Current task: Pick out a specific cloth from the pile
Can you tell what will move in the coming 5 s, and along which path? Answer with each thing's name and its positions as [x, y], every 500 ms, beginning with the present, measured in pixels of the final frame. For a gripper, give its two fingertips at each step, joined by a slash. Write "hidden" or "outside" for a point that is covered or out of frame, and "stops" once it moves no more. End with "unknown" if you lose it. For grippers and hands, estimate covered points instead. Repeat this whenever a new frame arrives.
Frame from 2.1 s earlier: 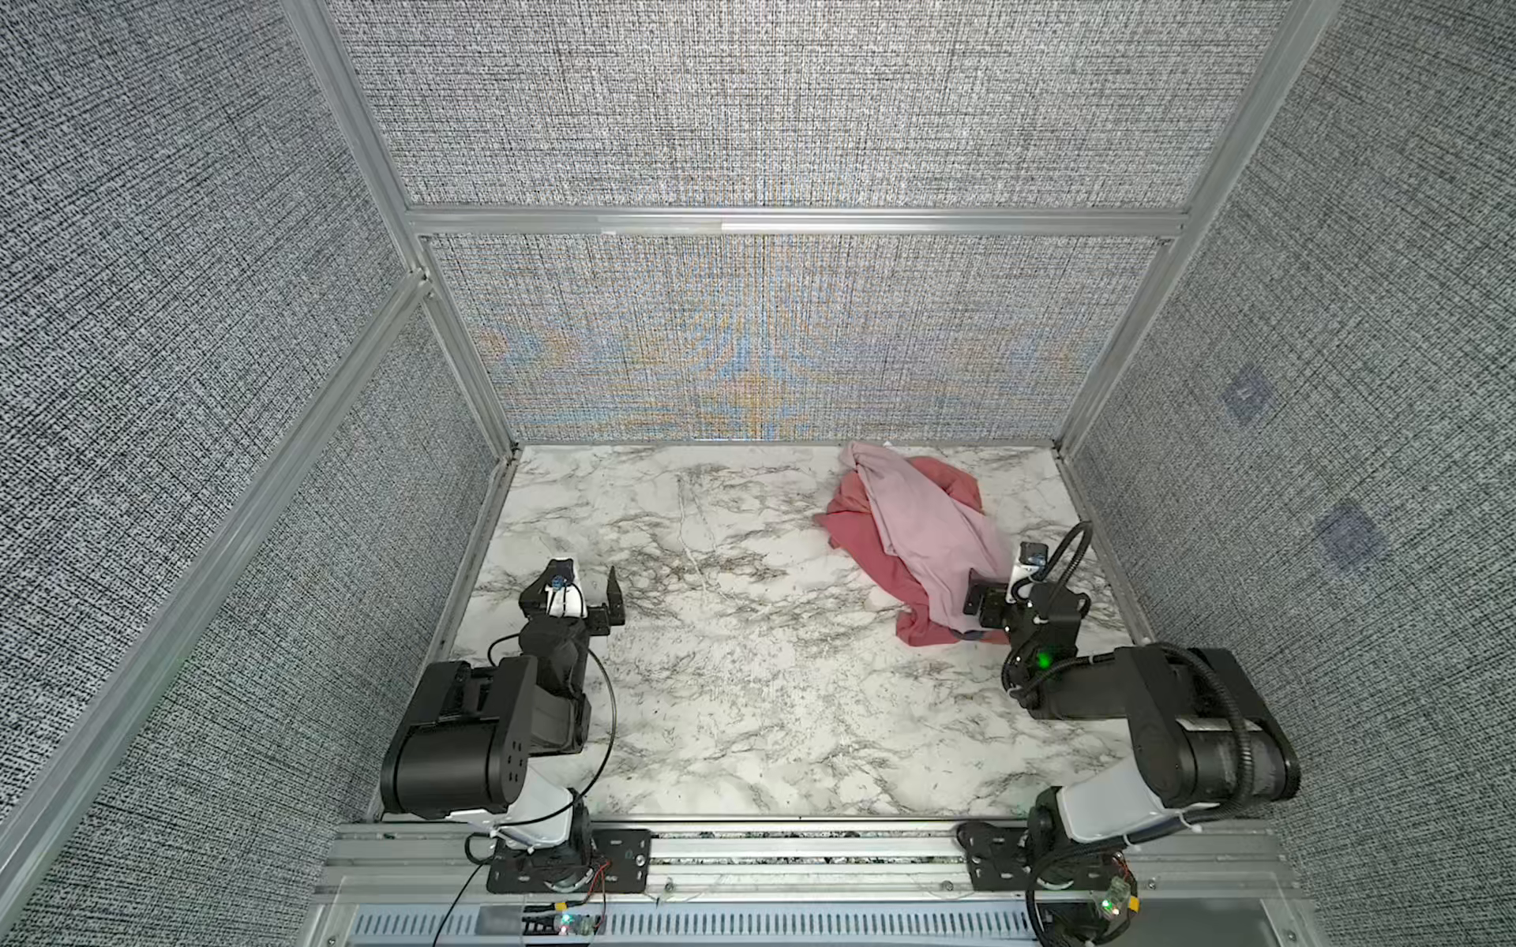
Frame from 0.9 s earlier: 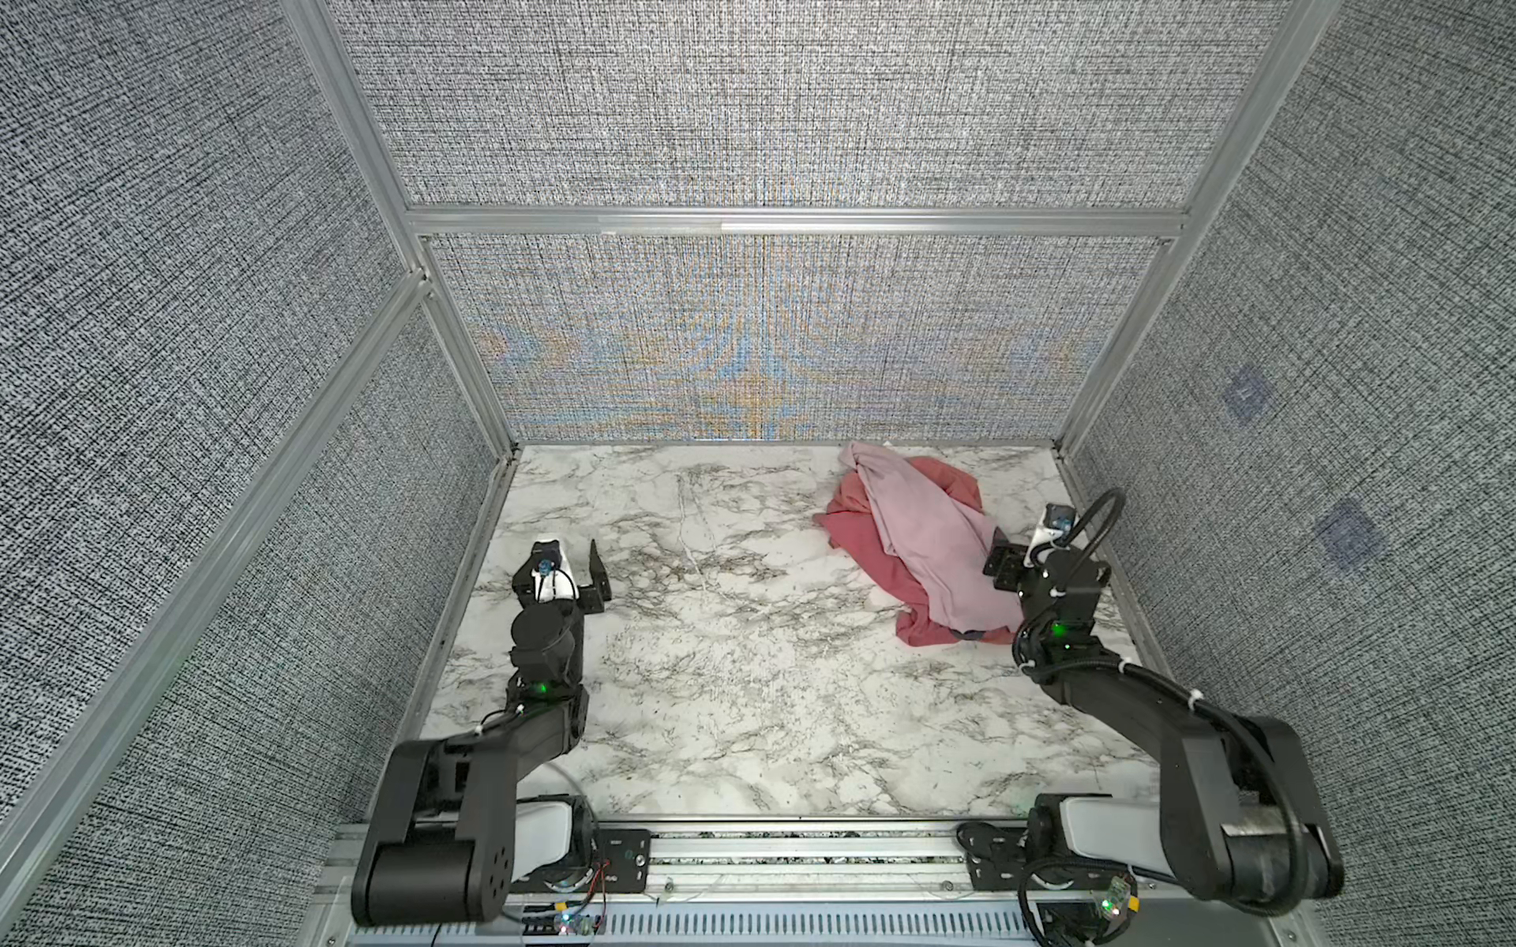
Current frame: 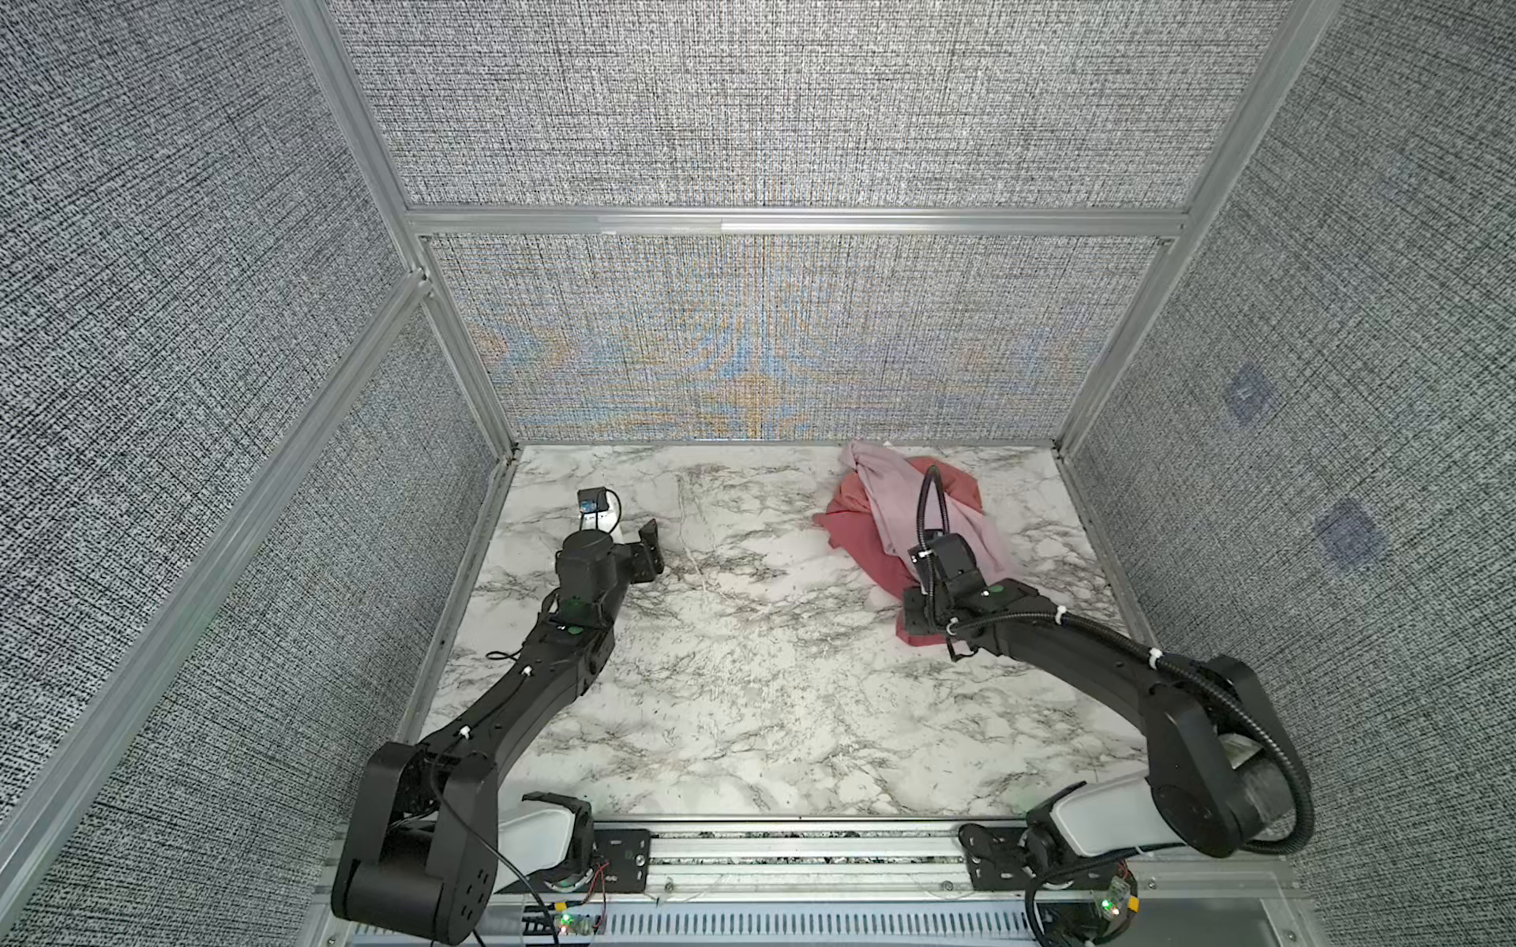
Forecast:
plain red cloth: [905, 563] [905, 563] [905, 563] [905, 563] [905, 561] [900, 530] [911, 513] [917, 499] [793, 516] [762, 569] [661, 608]
robot's left gripper: [610, 528]/[653, 523] [611, 534]/[654, 529] [611, 533]/[655, 528] [608, 534]/[651, 529] [604, 531]/[648, 525] [602, 522]/[647, 516] [594, 508]/[641, 501] [574, 481]/[624, 473] [511, 478]/[571, 462] [483, 497]/[548, 478] [468, 512]/[536, 491]
robot's right gripper: [913, 608]/[932, 607] [918, 613]/[926, 613] [916, 610]/[929, 610] [913, 612]/[928, 613] [926, 594]/[927, 594] [954, 497]/[954, 497] [977, 393]/[978, 393] [921, 343]/[922, 343] [832, 375]/[832, 374] [712, 437]/[713, 436] [591, 526]/[598, 521]

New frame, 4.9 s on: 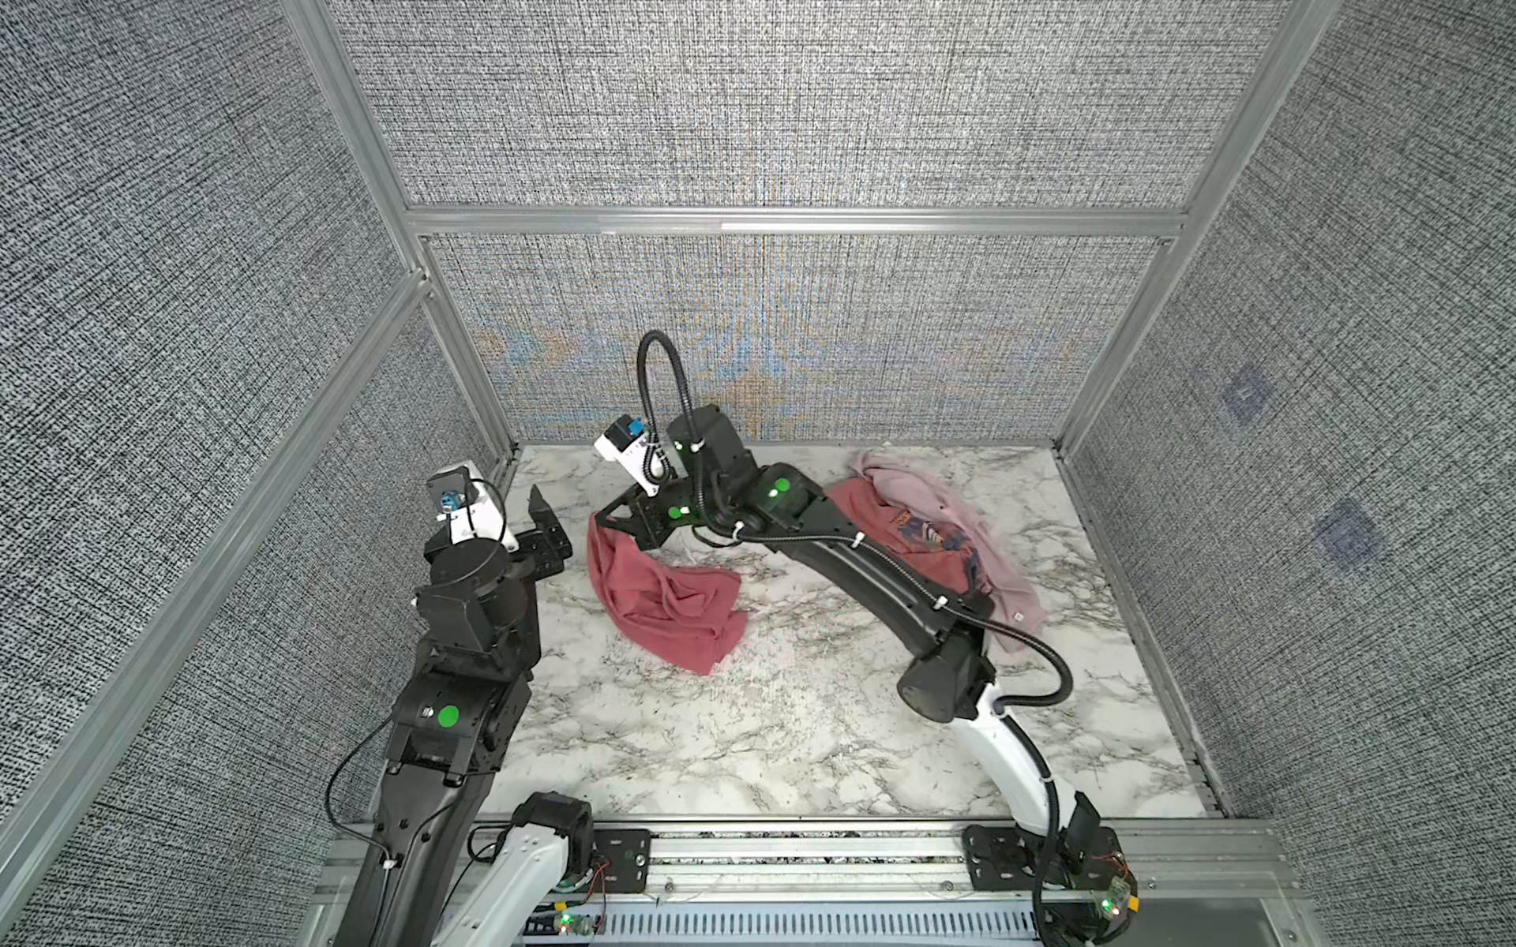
plain red cloth: [663, 606] [647, 620] [647, 620] [647, 620] [647, 620] [648, 619] [656, 616] [676, 613] [706, 610] [691, 616] [685, 618]
robot's left gripper: [469, 510]/[536, 490] [524, 509]/[582, 497] [661, 554]/[698, 557] [725, 617]/[753, 622] [725, 628]/[753, 633] [721, 629]/[739, 633] [735, 612]/[736, 613] [734, 579]/[735, 580] [643, 567]/[644, 567] [597, 628]/[597, 628] [601, 650]/[602, 650]
robot's right gripper: [601, 515]/[602, 515] [623, 524]/[650, 503] [801, 531]/[833, 522] [863, 556]/[897, 551] [873, 556]/[906, 553] [872, 555]/[905, 552] [873, 550]/[906, 547] stops

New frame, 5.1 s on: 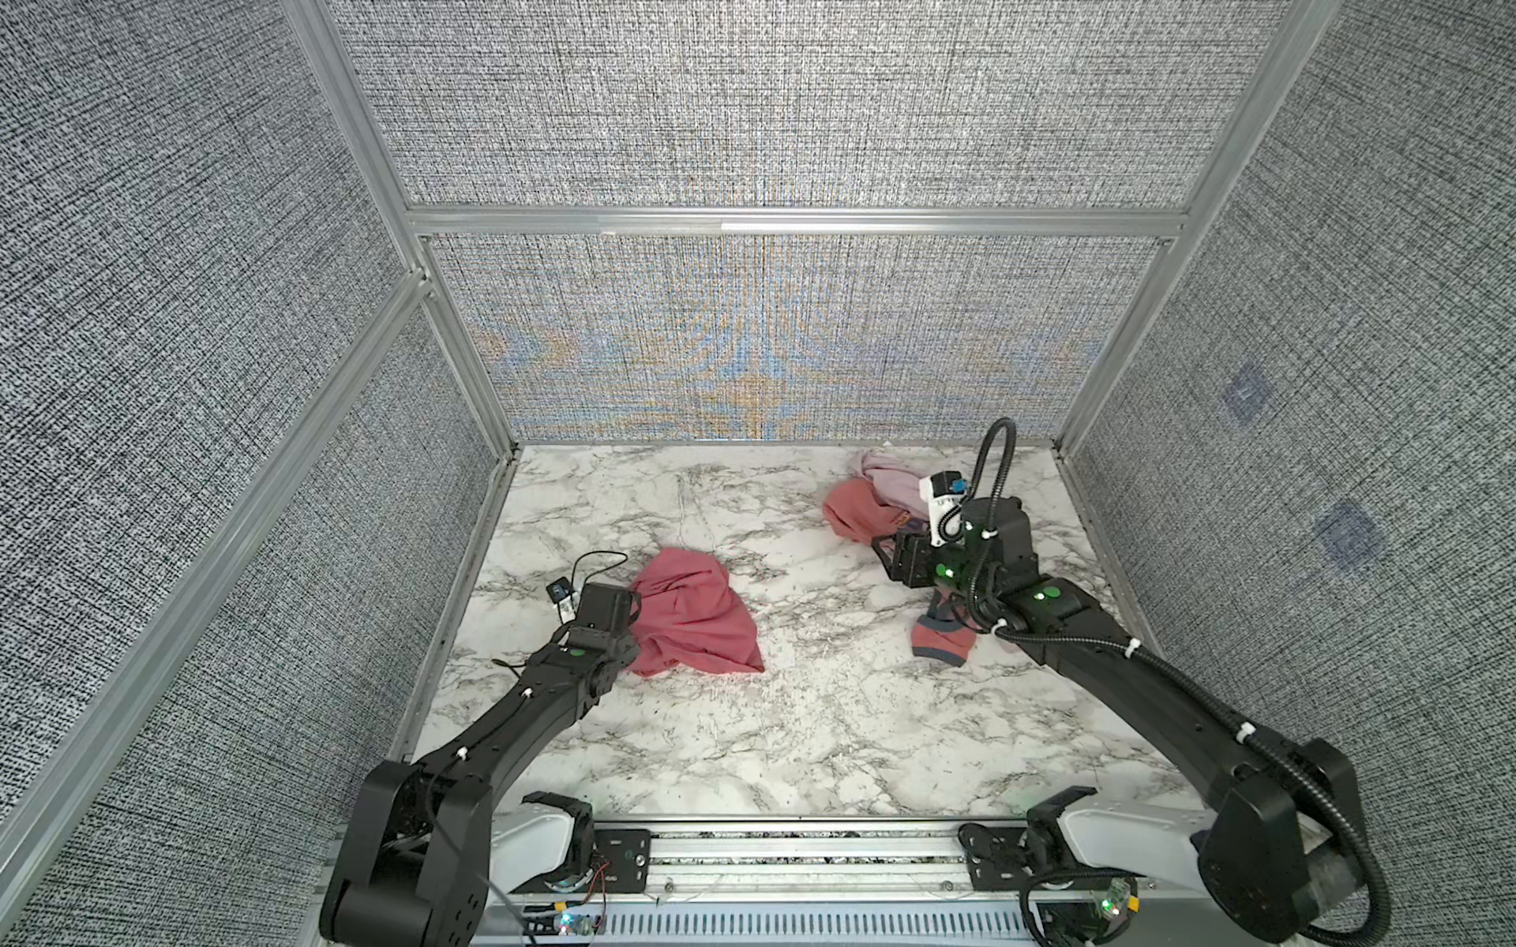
plain red cloth: [685, 618] [685, 618] [685, 618] [685, 618] [685, 617] [682, 615] [661, 614] [640, 617] [638, 622] [652, 616] [659, 613]
robot's left gripper: [601, 643]/[603, 641] [594, 593]/[632, 578] [709, 596]/[746, 602] [732, 607]/[768, 613] [743, 625]/[744, 625] [744, 573]/[745, 573] [637, 573]/[639, 572] [595, 651]/[596, 650] [600, 660]/[602, 659] [592, 649]/[620, 627] [586, 613]/[616, 596]

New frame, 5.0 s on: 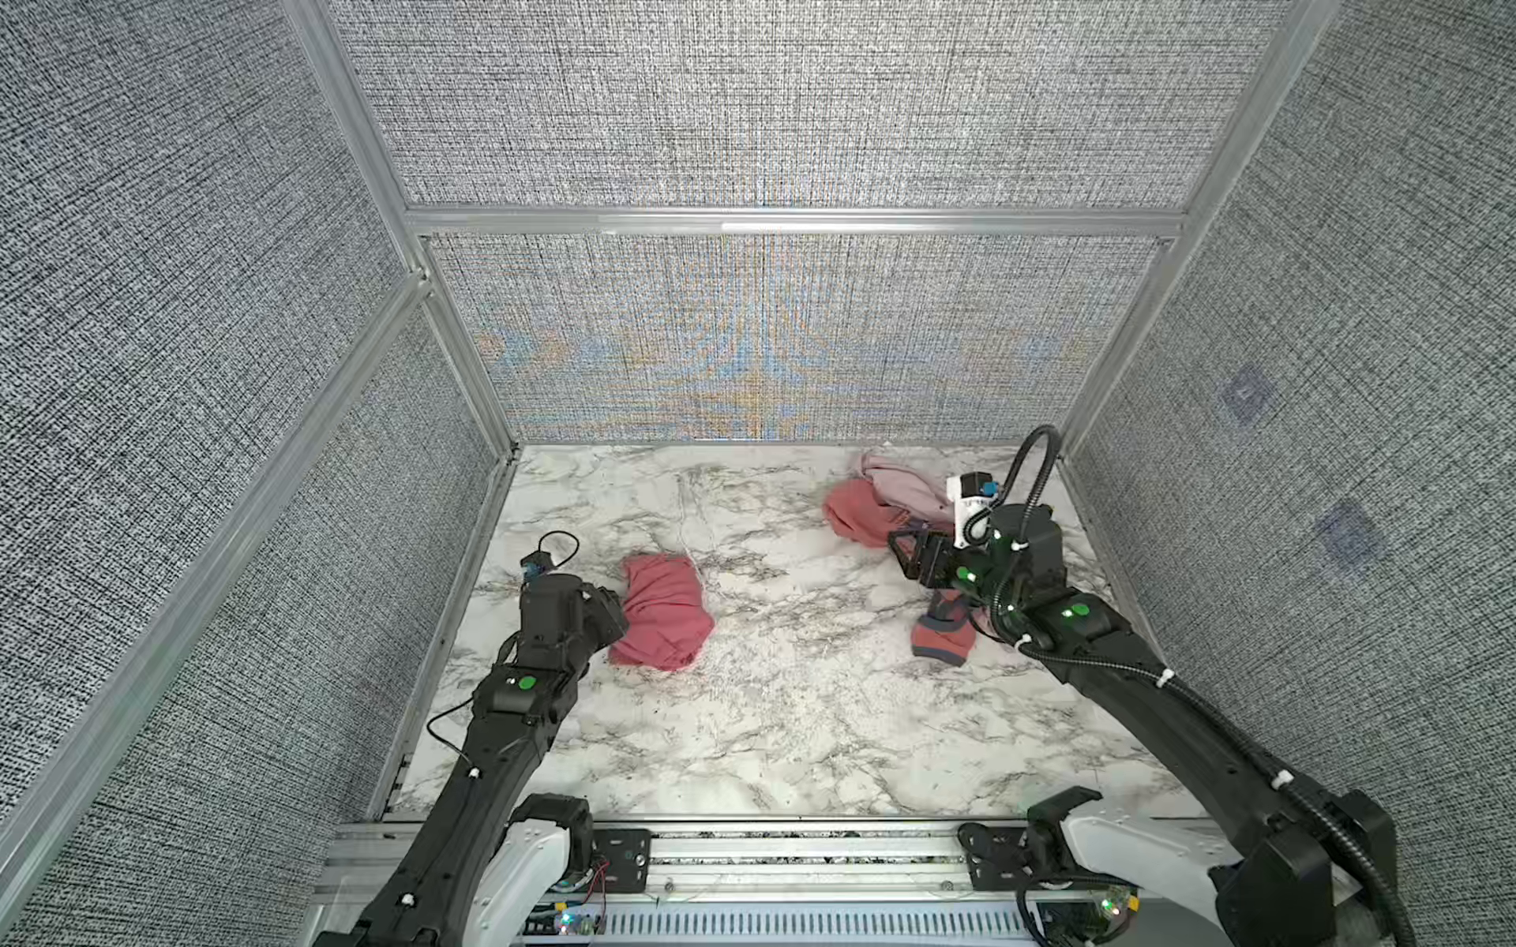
plain red cloth: [659, 613] [659, 613] [637, 590] [604, 561] stops
robot's left gripper: [586, 613]/[616, 596] [645, 624]/[675, 615] [620, 605]/[647, 591] [576, 554]/[603, 536] [539, 551]/[576, 535] [520, 578]/[561, 564] [549, 592]/[588, 586] [556, 574]/[599, 571] stops
robot's right gripper: [889, 536]/[921, 539] [879, 539]/[911, 541] [871, 515]/[903, 519] [878, 516]/[910, 519] [924, 512]/[965, 517] [1005, 573]/[1057, 588] [1018, 580]/[1070, 596] [992, 569]/[1043, 578] stops

